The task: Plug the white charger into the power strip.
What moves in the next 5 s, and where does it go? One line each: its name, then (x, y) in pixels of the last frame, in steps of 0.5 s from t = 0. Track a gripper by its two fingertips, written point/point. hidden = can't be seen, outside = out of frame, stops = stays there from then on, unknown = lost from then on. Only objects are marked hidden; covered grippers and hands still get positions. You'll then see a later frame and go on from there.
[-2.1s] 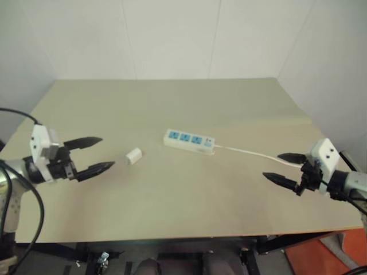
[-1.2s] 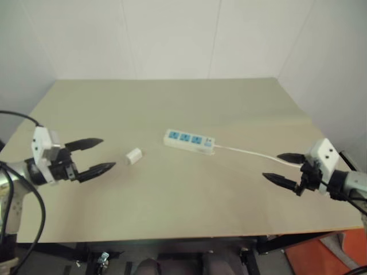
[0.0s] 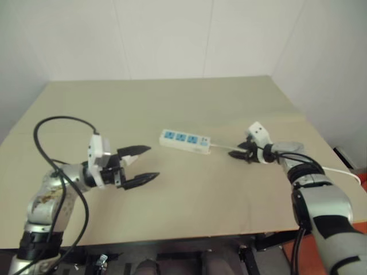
white power strip with blue sockets: (185, 142) (185, 140) (193, 148) (199, 153) (198, 154) (198, 154) (198, 154) (198, 154) (196, 157) (186, 174) (178, 180)
left gripper: (151, 148)/(160, 173) (153, 147)/(162, 173) (154, 148)/(163, 172) (154, 147)/(162, 171) (154, 145)/(162, 170) (154, 144)/(162, 169) (154, 143)/(162, 168) (154, 143)/(162, 167) (152, 141)/(161, 164) (143, 134)/(157, 148) (131, 138)/(148, 147)
right gripper: (237, 146)/(228, 153) (231, 152)/(230, 154) (242, 166)/(241, 168) (250, 166)/(242, 178) (240, 157)/(227, 174) (222, 152)/(210, 167) (216, 150)/(202, 162) (215, 151)/(202, 163) (213, 155)/(202, 167) (203, 166)/(197, 184) (197, 171)/(193, 191)

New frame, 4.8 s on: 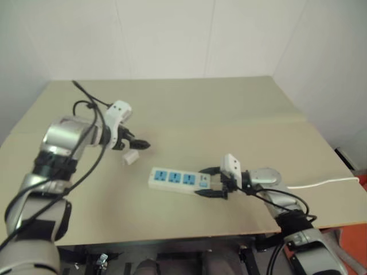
white charger: (130, 157) (129, 158) (128, 158) (128, 158) (130, 156) (161, 120) (176, 144) (179, 170) (179, 182) (181, 183) (183, 185)
white power strip with blue sockets: (179, 181) (177, 179) (176, 178) (176, 178) (176, 178) (177, 180) (174, 186) (172, 189) (172, 190) stops
left gripper: (135, 136)/(151, 146) (124, 140)/(144, 149) (123, 148)/(144, 157) (125, 152)/(141, 160) (128, 149)/(142, 156) (166, 108)/(172, 115) (182, 131)/(184, 140) (186, 159)/(186, 168) (186, 171)/(186, 181) (189, 172)/(189, 181) (190, 174)/(190, 183)
right gripper: (198, 171)/(194, 192) (196, 170)/(191, 191) (195, 170)/(190, 190) (195, 170)/(189, 190) (194, 170)/(189, 190) (195, 171)/(190, 192) (192, 175)/(189, 197) (191, 177)/(188, 199) stops

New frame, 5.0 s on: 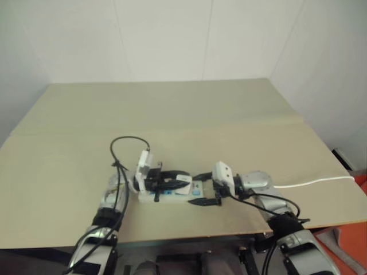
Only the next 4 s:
white charger: (183, 185) (179, 187) (177, 188) (175, 190) (175, 190) (175, 190) (175, 190) (178, 189) (180, 189)
left gripper: (190, 174)/(190, 183) (186, 176)/(186, 185) (184, 178)/(184, 188) (181, 181)/(182, 190) (177, 176)/(178, 194) (174, 172)/(175, 197) (151, 127)/(153, 152) (130, 144)/(136, 171) (116, 152)/(122, 179)
right gripper: (190, 179)/(187, 201) (187, 180)/(185, 202) (185, 181)/(183, 202) (184, 181)/(182, 203) (184, 182)/(182, 203) (184, 182)/(182, 203) (183, 180)/(182, 205) (211, 171)/(212, 197) (236, 172)/(238, 200)

